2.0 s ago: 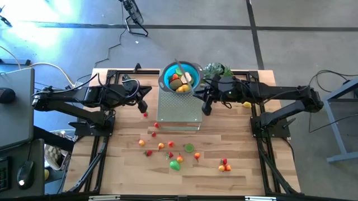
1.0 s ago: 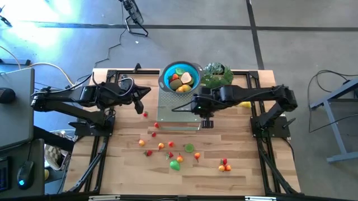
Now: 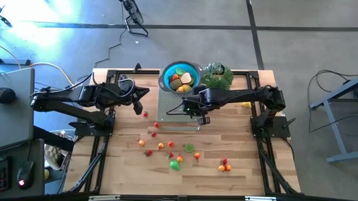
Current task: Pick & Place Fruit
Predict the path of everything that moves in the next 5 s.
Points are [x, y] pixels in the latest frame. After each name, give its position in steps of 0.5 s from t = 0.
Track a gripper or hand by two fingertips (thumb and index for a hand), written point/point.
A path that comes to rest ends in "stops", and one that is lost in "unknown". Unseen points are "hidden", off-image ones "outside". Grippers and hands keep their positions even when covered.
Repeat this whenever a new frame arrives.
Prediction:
robot's right gripper: [198, 109]/[198, 104] [200, 109]/[200, 103] [212, 112]/[214, 108] [223, 117]/[224, 115] [232, 121]/[232, 121] [241, 112]/[241, 112] [245, 104]/[245, 104] [246, 95]/[246, 95] [250, 93]/[250, 93] [249, 99]/[249, 99] [251, 100]/[251, 100]

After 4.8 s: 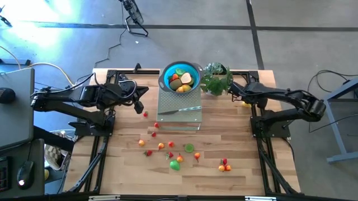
yellow toy fruit: [246, 103] [244, 107] [244, 117] [245, 123] [245, 123] [244, 123] [244, 123] [246, 123] [247, 123] hidden hidden
robot's right gripper: [250, 98]/[250, 98] [247, 104]/[247, 104] [242, 112]/[242, 112] [240, 120]/[240, 120] [244, 117]/[244, 117] [240, 119]/[246, 119] [238, 119]/[248, 118] [238, 119]/[248, 118] [238, 119]/[248, 118] [239, 121]/[249, 121] [234, 117]/[243, 117]

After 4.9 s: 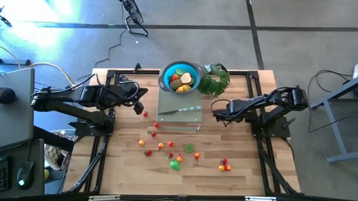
yellow toy fruit: hidden [223, 97] [223, 91] hidden hidden hidden [231, 80] [236, 82] [241, 84] [244, 85] [244, 84]
robot's right gripper: [236, 117]/[246, 118] [225, 110]/[234, 111] [222, 103]/[231, 105] [222, 104]/[231, 105] [223, 83]/[230, 86] [226, 68]/[230, 72] [227, 66]/[231, 68] [229, 70]/[231, 72] [238, 65]/[238, 65] [239, 72]/[239, 72] [238, 73]/[238, 73]

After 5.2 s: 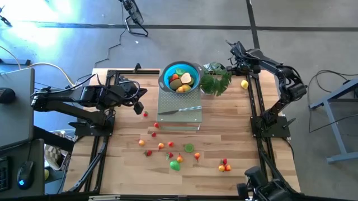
operator's hand: outside outside outside [252, 196]/[261, 195] [249, 198]/[258, 196] [239, 198]/[249, 197] [241, 197]/[251, 195] [243, 196]/[253, 194] [245, 198]/[255, 196] outside [267, 197]/[275, 190]

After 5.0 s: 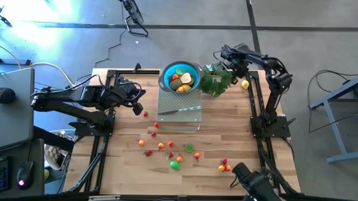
operator's hand: [267, 197]/[275, 190] [266, 194]/[274, 187] outside [252, 194]/[261, 189] [235, 189]/[246, 186] outside outside outside outside outside outside
robot's right gripper: [244, 77]/[245, 77] [244, 78]/[244, 78] [241, 73]/[241, 73] [245, 73]/[245, 73] [228, 68]/[228, 68] [223, 73]/[223, 73] [231, 78]/[231, 78] [238, 77]/[238, 77] [240, 80]/[240, 80] [244, 84]/[244, 84] [243, 82]/[243, 82]

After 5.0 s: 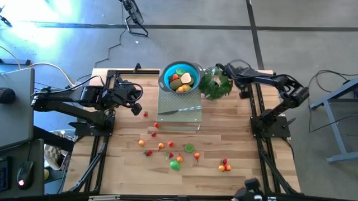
robot's left gripper: [142, 91]/[143, 92] [142, 91]/[143, 92] [142, 91]/[142, 91] [141, 91]/[141, 92] [141, 91]/[141, 92] [135, 88]/[135, 88] [130, 90]/[130, 90] stops
robot's right gripper: [243, 82]/[243, 82] [244, 82]/[244, 82] [244, 91]/[244, 91] [244, 87]/[244, 87] [234, 82]/[234, 82] [221, 85]/[221, 85] [222, 79]/[222, 79] [217, 78]/[217, 78] [211, 75]/[211, 75] [215, 70]/[215, 70] [225, 61]/[225, 61]

